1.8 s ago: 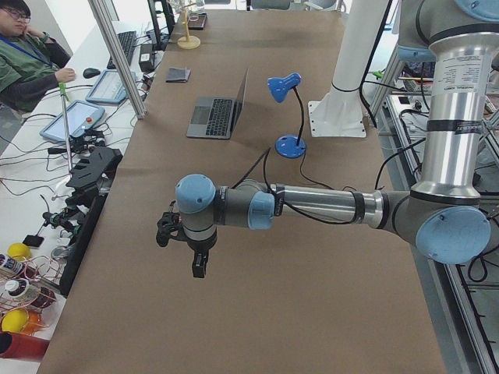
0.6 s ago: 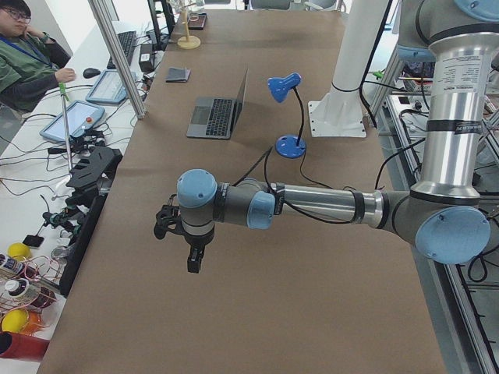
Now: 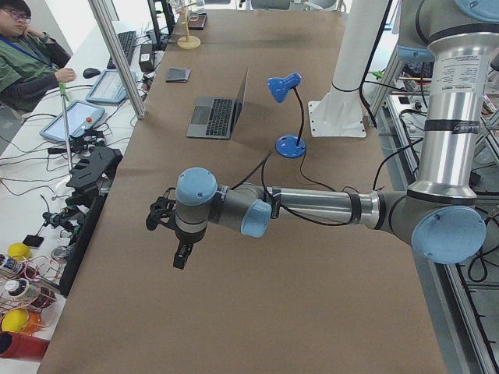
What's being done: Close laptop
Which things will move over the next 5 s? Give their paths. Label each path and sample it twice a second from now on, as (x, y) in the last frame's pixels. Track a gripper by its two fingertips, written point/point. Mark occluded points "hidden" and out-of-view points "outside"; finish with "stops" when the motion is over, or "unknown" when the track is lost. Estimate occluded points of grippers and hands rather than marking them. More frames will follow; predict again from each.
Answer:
robot's left gripper: (177, 263)/(190, 237) (162, 259)/(178, 234) (157, 250)/(175, 227) (165, 228)/(182, 207) (185, 192)/(196, 171) (213, 159)/(220, 142) (234, 139)/(234, 137) (250, 133)/(250, 133) (255, 121)/(255, 121) (254, 112)/(254, 112) (255, 110)/(255, 110)
robot's right gripper: (241, 11)/(238, 3) (241, 11)/(238, 5) (240, 12)/(236, 5) (239, 15)/(235, 10) (240, 25)/(236, 22) (247, 38)/(245, 36) (255, 50)/(255, 49) (263, 58)/(263, 58) (265, 64)/(265, 64) (262, 70)/(262, 70) (263, 74)/(263, 74)

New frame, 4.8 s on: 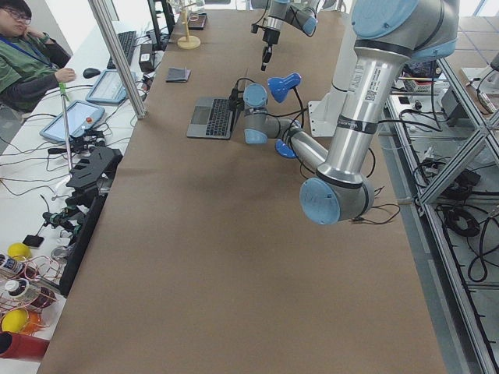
robot's left gripper: (255, 111)/(255, 111) (255, 109)/(255, 109) (254, 108)/(254, 108) (251, 108)/(251, 108) (247, 108)/(247, 108) (238, 105)/(238, 105) (224, 107)/(224, 107) (214, 110)/(214, 110) (205, 116)/(205, 116) (197, 116)/(197, 116) (195, 120)/(195, 120)
robot's right gripper: (263, 73)/(263, 73) (261, 77)/(261, 77) (256, 74)/(256, 74) (252, 75)/(252, 75) (250, 77)/(250, 77) (243, 75)/(243, 75) (230, 75)/(230, 75) (214, 77)/(214, 77) (205, 83)/(205, 83) (202, 89)/(202, 89) (200, 92)/(200, 92)

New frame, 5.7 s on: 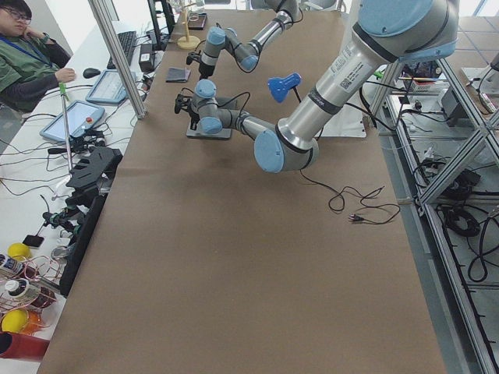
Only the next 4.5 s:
robot's left gripper: (193, 126)/(193, 126) (192, 122)/(192, 122) (189, 112)/(189, 111) (177, 138)/(182, 123) (168, 198)/(181, 177) (201, 263)/(213, 238) (227, 290)/(236, 262) (226, 288)/(236, 260) stops
robot's right gripper: (200, 96)/(200, 96) (197, 92)/(197, 92) (192, 72)/(192, 72) (197, 37)/(197, 34) (219, 17)/(218, 11) (247, 8)/(245, 1) (259, 10)/(258, 2) stops

